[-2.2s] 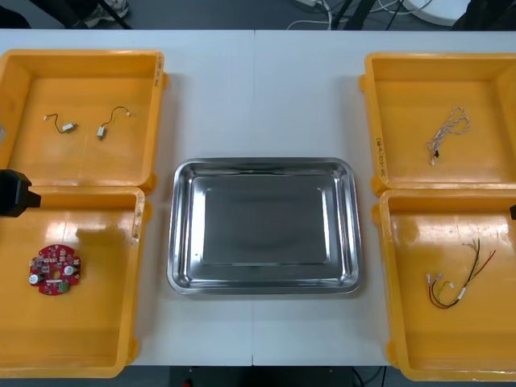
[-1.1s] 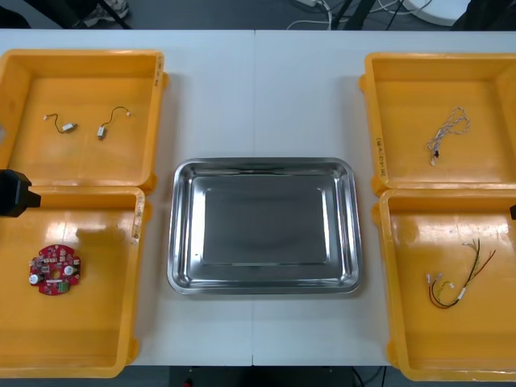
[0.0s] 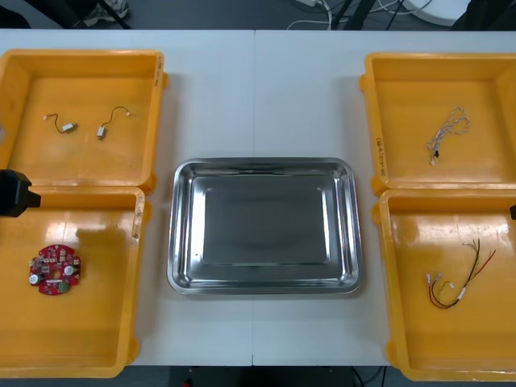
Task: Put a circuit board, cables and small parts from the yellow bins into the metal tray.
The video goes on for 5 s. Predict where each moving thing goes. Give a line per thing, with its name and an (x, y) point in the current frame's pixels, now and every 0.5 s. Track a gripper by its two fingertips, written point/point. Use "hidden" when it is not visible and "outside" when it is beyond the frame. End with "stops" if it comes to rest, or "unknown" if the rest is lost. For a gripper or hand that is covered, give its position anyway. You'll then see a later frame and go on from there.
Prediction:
left gripper: (39, 195)/(39, 206) (39, 195)/(39, 206) (39, 195)/(39, 206) (39, 195)/(39, 206) (39, 195)/(39, 206) (38, 204)/(38, 216) (40, 212)/(39, 223) (41, 223)/(40, 234) (48, 232)/(47, 244) (55, 242)/(53, 255) (57, 256)/(55, 268)
right gripper: (511, 208)/(514, 219) (511, 208)/(514, 219) (511, 208)/(514, 219) (511, 208)/(514, 219) (511, 208)/(514, 219) (510, 211)/(512, 223) (495, 228)/(496, 240) (487, 244)/(486, 256) (482, 250)/(479, 261) (473, 257)/(473, 269) (457, 270)/(468, 285)

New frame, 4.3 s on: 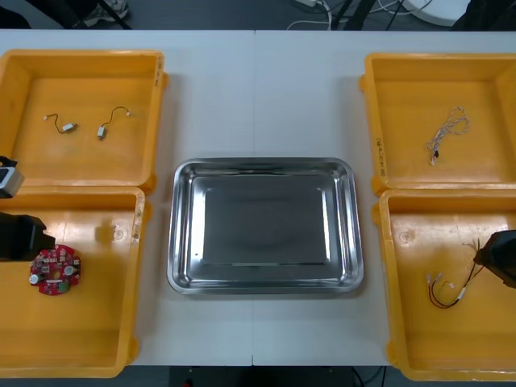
red circuit board: (55, 270) (55, 270) (55, 270) (55, 270) (55, 270) (55, 270) (56, 270) (58, 268) (50, 265) (40, 261) (37, 242)
red, black and yellow wire harness: (460, 277) (460, 277) (460, 277) (460, 277) (458, 276) (457, 275) (457, 269) (467, 250) (476, 231) (484, 213) (493, 201)
left gripper: (54, 237)/(52, 249) (56, 250)/(55, 263) (58, 263)/(57, 276) (64, 267)/(64, 280) (71, 269)/(70, 283) (76, 272)/(75, 286) (78, 278)/(77, 289) (76, 277)/(75, 284) (69, 273)/(68, 280) (61, 269)/(60, 276) (56, 250)/(55, 257)
right gripper: (479, 252)/(475, 262) (464, 264)/(470, 279) (448, 277)/(465, 295) (444, 282)/(462, 299) (449, 286)/(457, 295) (451, 288)/(456, 294) (451, 282)/(456, 288) (467, 263)/(471, 269) (479, 243)/(483, 249) (489, 223)/(493, 230) (503, 212)/(507, 218)

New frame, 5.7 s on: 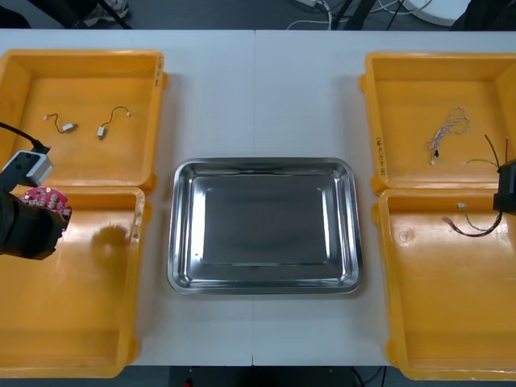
red circuit board: (43, 214) (67, 198) (105, 198) (145, 200) (185, 209) (212, 223) (224, 237) (228, 243) (230, 246) stops
red, black and yellow wire harness: (482, 192) (468, 198) (443, 206) (425, 213) (420, 215) stops
left gripper: (61, 223)/(60, 230) (85, 208)/(85, 214) (125, 208)/(124, 214) (167, 211)/(166, 217) (206, 219)/(205, 225) (233, 231)/(232, 238) (244, 244)/(243, 251) (248, 250)/(248, 256) (251, 254)/(250, 260) (252, 255)/(251, 262) (252, 256)/(252, 264)
right gripper: (498, 203)/(502, 210) (486, 210)/(489, 216) (461, 219)/(464, 225) (443, 227)/(446, 233) (439, 231)/(443, 238) stops

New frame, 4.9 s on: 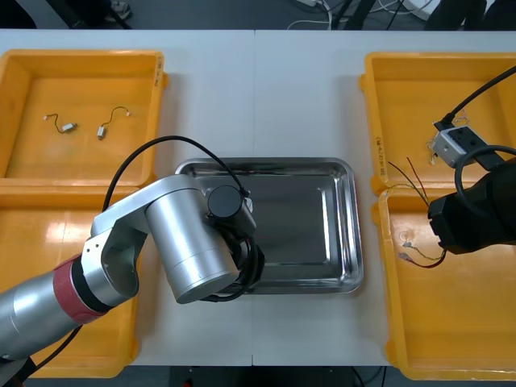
red, black and yellow wire harness: (420, 215) (421, 214) (408, 212) (372, 224) (336, 241) (318, 251) (309, 253) (302, 254) stops
left gripper: (252, 256)/(252, 264) (252, 253)/(251, 266) (243, 239)/(241, 253) (210, 213)/(208, 227) (163, 187)/(161, 201) (118, 170)/(115, 183) (87, 168)/(83, 179) (80, 162)/(75, 172) (77, 154)/(71, 162) (73, 145)/(68, 153) (75, 139)/(69, 147)
right gripper: (439, 231)/(443, 238) (439, 230)/(443, 237) (424, 228)/(428, 234) (386, 237)/(389, 243) (350, 249)/(354, 255) (334, 254)/(338, 258) (327, 249)/(330, 253) (318, 246)/(320, 251) (316, 243)/(318, 249) (315, 241)/(316, 247) (316, 238)/(318, 249)

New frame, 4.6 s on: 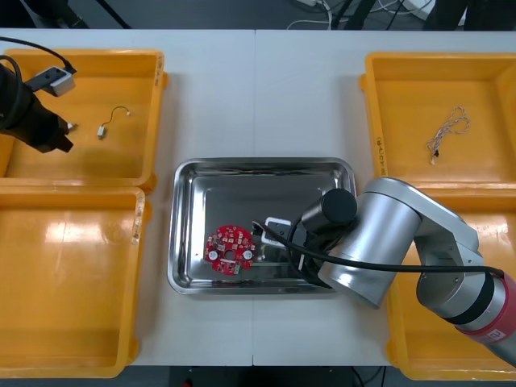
small silver part with short lead: (61, 124) hidden hidden hidden hidden hidden hidden hidden hidden (68, 109) (108, 113)
left gripper: (73, 143)/(67, 152) (75, 137)/(69, 146) (76, 132)/(70, 141) (75, 129)/(68, 137) (73, 126)/(67, 135) (71, 126)/(68, 132) (71, 126)/(68, 132) (73, 125)/(71, 131) (78, 117)/(75, 123) (85, 104)/(82, 110) (127, 104)/(125, 110)
right gripper: (314, 240)/(316, 247) (316, 237)/(319, 249) (326, 233)/(330, 248) (355, 217)/(362, 233) (399, 185)/(413, 201) (455, 151)/(476, 164) (481, 127)/(501, 137) (501, 115)/(514, 123) (499, 112)/(512, 118) (476, 116)/(504, 118) (467, 113)/(496, 118)

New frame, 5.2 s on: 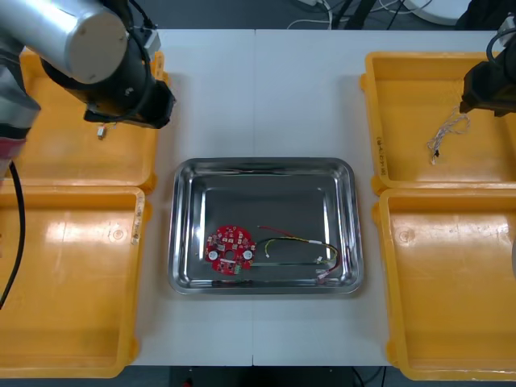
small silver part with short lead: (130, 118) hidden hidden hidden hidden hidden (204, 201) stops
white twisted cable: (448, 133) (448, 133) (448, 133) (448, 133) (448, 133) (448, 133) (448, 133) (447, 133) (449, 127) (453, 120) (458, 112)
left gripper: (150, 107)/(148, 113) (206, 152)/(206, 158) (215, 185)/(214, 191) (217, 188)/(213, 195) (218, 190)/(213, 198) (220, 186)/(214, 195) (213, 164)/(207, 175) (174, 140)/(169, 152) (149, 131)/(144, 143) (130, 127)/(125, 137) (114, 122)/(109, 131)
right gripper: (461, 110)/(493, 116) (456, 111)/(489, 118) (450, 110)/(482, 117) (445, 114)/(474, 125) (439, 119)/(466, 132) (435, 124)/(458, 141) (429, 126)/(451, 144) (429, 129)/(447, 144) (435, 125)/(449, 137) (442, 119)/(452, 127) (450, 112)/(458, 117)

